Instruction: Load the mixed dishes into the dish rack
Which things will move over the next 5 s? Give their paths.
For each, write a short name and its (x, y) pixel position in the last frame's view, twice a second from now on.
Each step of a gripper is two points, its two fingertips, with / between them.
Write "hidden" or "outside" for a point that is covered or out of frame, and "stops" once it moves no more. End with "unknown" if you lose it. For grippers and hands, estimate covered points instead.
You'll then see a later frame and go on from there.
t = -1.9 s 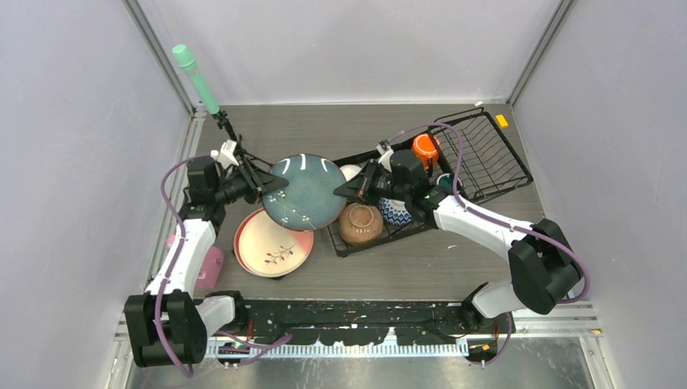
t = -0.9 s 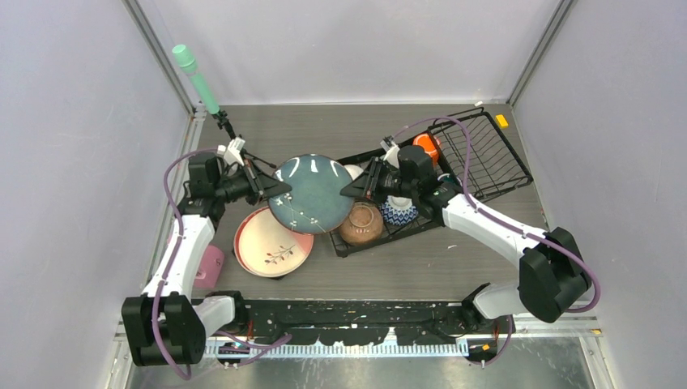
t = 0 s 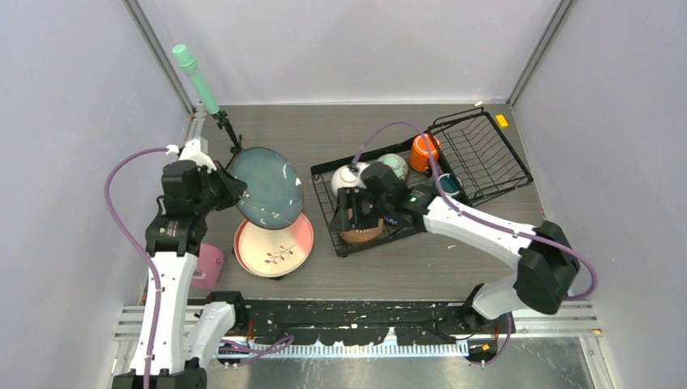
dark teal plate: (264, 188) (261, 197) (278, 182) (295, 167) (335, 153) (391, 141) (413, 147) (415, 142) (417, 141) stops
black wire dish rack: (419, 181) (419, 181) (416, 188) (413, 195) stops
left gripper: (247, 187)/(244, 194) (242, 194)/(239, 203) (259, 176)/(256, 184) (277, 157)/(272, 165) (319, 140)/(314, 149) (382, 126)/(377, 134) (404, 137)/(402, 144) (412, 143)/(409, 139) (416, 146)/(412, 139) (416, 150)/(412, 143) (416, 153)/(395, 137)
right gripper: (335, 227)/(341, 191) (324, 251)/(322, 214) (331, 255)/(331, 218) (338, 259)/(341, 222) (373, 235)/(381, 198) (428, 190)/(446, 152) (448, 132)/(478, 99) (435, 115)/(453, 125) (427, 120)/(439, 137) (425, 129)/(433, 139) (428, 128)/(434, 137)

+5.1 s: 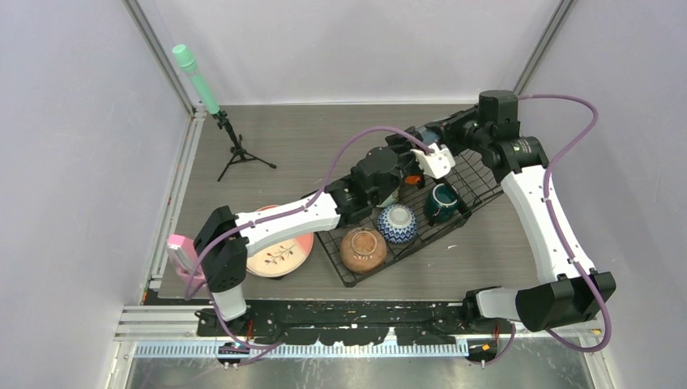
dark teal plate: (421, 141) (437, 132) (452, 125) (455, 128) (458, 132) (459, 134) (457, 136) (456, 136) (456, 135) (452, 132) (447, 130)
left gripper: (416, 154)/(393, 136) (386, 156)/(346, 132) (357, 159)/(302, 130) (335, 163)/(287, 144) (313, 166)/(271, 158) (302, 168)/(264, 165) (301, 169)/(262, 165) stops
right gripper: (428, 128)/(434, 136) (445, 117)/(452, 126) (460, 107)/(468, 117) (459, 110)/(467, 119) (457, 113)/(466, 122) (455, 114)/(465, 123) (449, 118)/(459, 126) (445, 120)/(457, 129) (445, 122)/(457, 130) (442, 121)/(454, 129) (438, 120)/(449, 128)

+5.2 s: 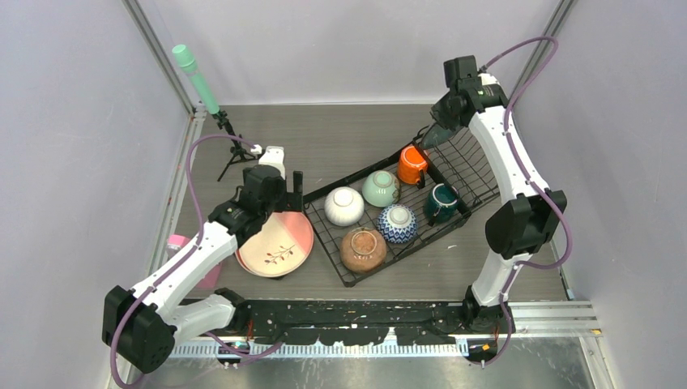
left gripper: (297, 172)/(260, 169) (297, 172)/(260, 169) (297, 173)/(259, 170) (288, 190)/(260, 176) (272, 220)/(262, 186) (264, 225)/(248, 194) (263, 228)/(243, 199) (264, 229)/(244, 200) (264, 230)/(244, 202) (261, 232)/(245, 210) (258, 234)/(245, 219)
right gripper: (437, 119)/(448, 128) (439, 118)/(452, 129) (427, 102)/(451, 124) (410, 111)/(437, 130) (380, 138)/(411, 150) (325, 213)/(342, 197) (300, 248)/(306, 210) (297, 252)/(298, 219) (295, 250)/(292, 224) (298, 249)/(296, 228) (300, 248)/(300, 232)

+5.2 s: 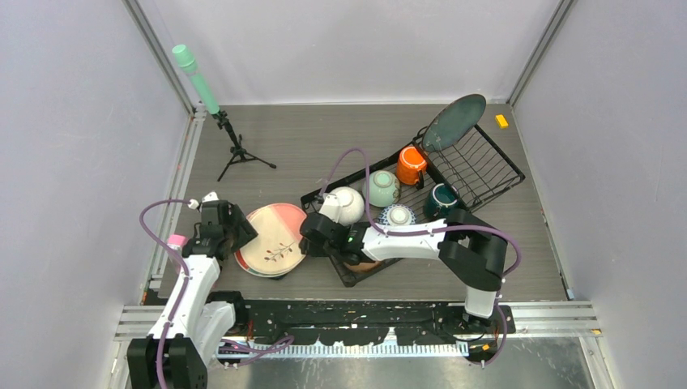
left gripper: (257, 234)/(246, 222) (256, 234)/(248, 225) (258, 235)/(250, 227) (260, 235)/(252, 228) (260, 235)/(252, 228) (260, 235)/(251, 226) (263, 232)/(244, 206) (265, 229)/(243, 202) (276, 218)/(248, 196) stops
right gripper: (301, 247)/(302, 233) (300, 245)/(302, 236) (303, 237)/(306, 240) (303, 231)/(307, 238) (304, 226)/(308, 234) (301, 227)/(306, 234) (299, 228)/(305, 234) (297, 230)/(303, 235) (294, 228)/(300, 233) stops

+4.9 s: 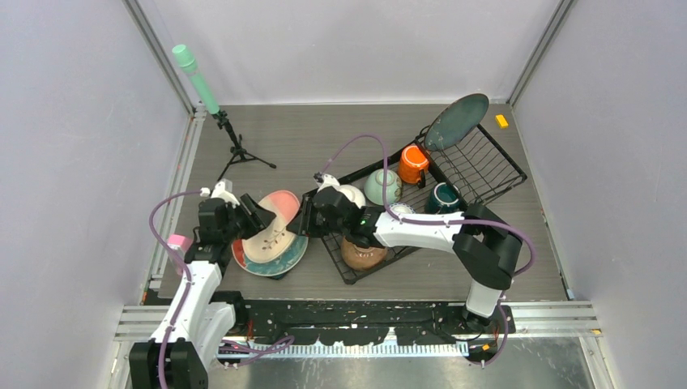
pink and cream plate with twig motif: (272, 226) (279, 220) (288, 213) (302, 199) (313, 186) (315, 182) (321, 179) (348, 173) (375, 167) (400, 168) (425, 174)
left gripper: (276, 216)/(246, 194) (277, 212)/(247, 189) (280, 206)/(251, 183) (288, 192)/(266, 176) (295, 181)/(279, 171) (294, 177)/(281, 172) (294, 175)/(283, 172) (297, 182)/(280, 170) (300, 189)/(277, 167) (310, 193)/(288, 170) (326, 195)/(309, 176)
right gripper: (287, 228)/(293, 233) (297, 221)/(304, 226) (309, 214)/(315, 218) (325, 201)/(331, 205) (337, 190)/(344, 195) (339, 185)/(348, 191) (344, 179)/(354, 186) (368, 171)/(376, 178) (391, 162)/(399, 170) (409, 162)/(415, 170) (426, 169)/(430, 177)

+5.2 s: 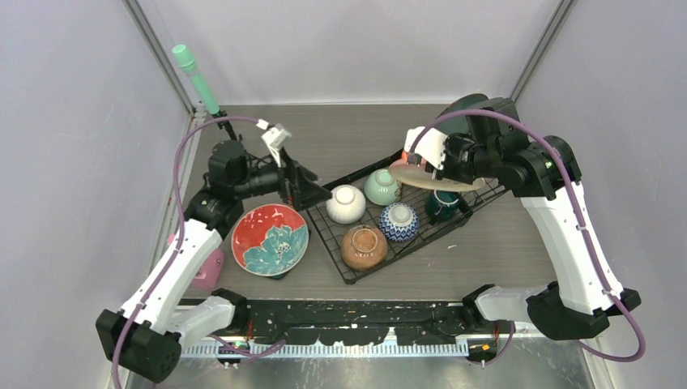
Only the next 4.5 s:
pink and cream plate with twig motif: (435, 176) (414, 196) (396, 190) (378, 181) (372, 172) (373, 167) (378, 169) (389, 166) (424, 153) (449, 143)
left gripper: (332, 196)/(318, 178) (375, 215)/(367, 184) (373, 205)/(367, 184) (366, 192)/(362, 183) (362, 183)/(358, 175) (362, 178)/(358, 172) (366, 180)/(362, 173) (367, 183)/(356, 170) (362, 193)/(327, 159) (359, 200)/(308, 154)
right gripper: (433, 171)/(436, 179) (421, 186)/(427, 196) (415, 175)/(429, 192) (411, 163)/(431, 187) (405, 144)/(425, 172) (397, 137)/(415, 168) (392, 148)/(406, 173) (399, 153)/(409, 171) (434, 142)/(441, 157) (457, 132)/(463, 146)

